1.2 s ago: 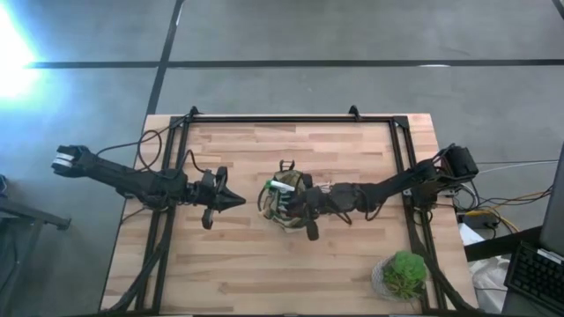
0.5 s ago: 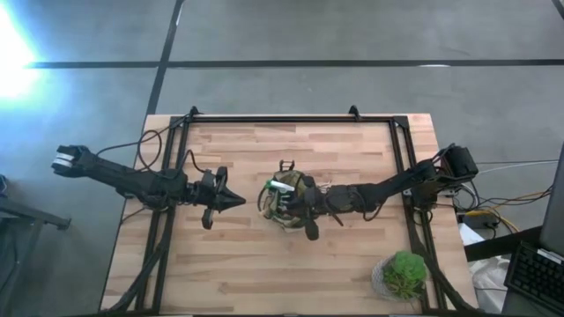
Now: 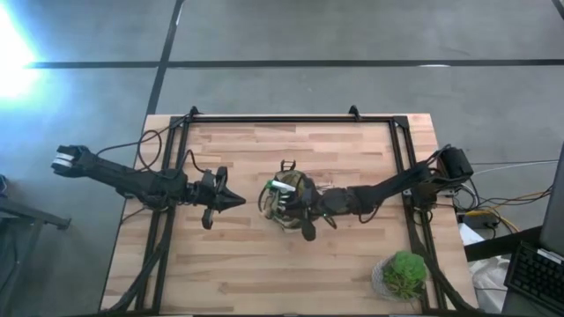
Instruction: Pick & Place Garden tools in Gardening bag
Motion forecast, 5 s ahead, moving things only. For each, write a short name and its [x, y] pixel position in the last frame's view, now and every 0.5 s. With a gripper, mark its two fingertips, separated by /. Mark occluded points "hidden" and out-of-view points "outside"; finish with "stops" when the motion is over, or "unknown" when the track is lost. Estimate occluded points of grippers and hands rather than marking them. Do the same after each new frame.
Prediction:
robot's left gripper: [246, 201]/[246, 202] [246, 201]/[246, 202] [246, 201]/[246, 202] [246, 201]/[246, 202] [246, 201]/[246, 202] [246, 201]/[246, 202] [246, 201]/[246, 202] [245, 200]/[245, 201] [240, 198]/[240, 199] [220, 187]/[220, 188] [216, 185]/[216, 186]
robot's right gripper: [282, 211]/[283, 209] [279, 215]/[279, 212] [279, 217]/[279, 210] [282, 217]/[283, 207] [292, 213]/[293, 202] [314, 201]/[314, 193] [330, 191]/[330, 190] [336, 197]/[336, 196] [346, 205]/[346, 205] [366, 201]/[366, 201] [371, 207]/[370, 207]

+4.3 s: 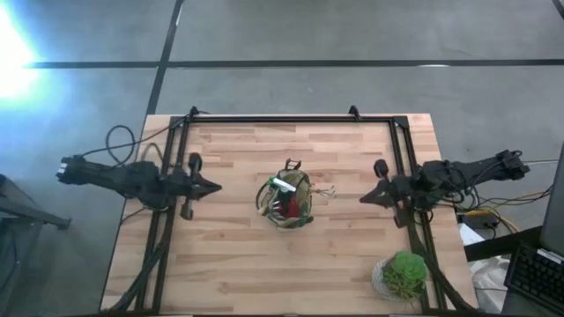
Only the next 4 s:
robot's left gripper: [225, 188]/[225, 189] [214, 184]/[214, 185] [221, 190]/[221, 190] [223, 194]/[223, 194] [223, 189]/[223, 189] stops
robot's right gripper: [360, 202]/[360, 201] [372, 203]/[372, 203] [367, 208]/[367, 208] [361, 188]/[361, 188] [360, 189]/[360, 189] [360, 190]/[360, 190] stops

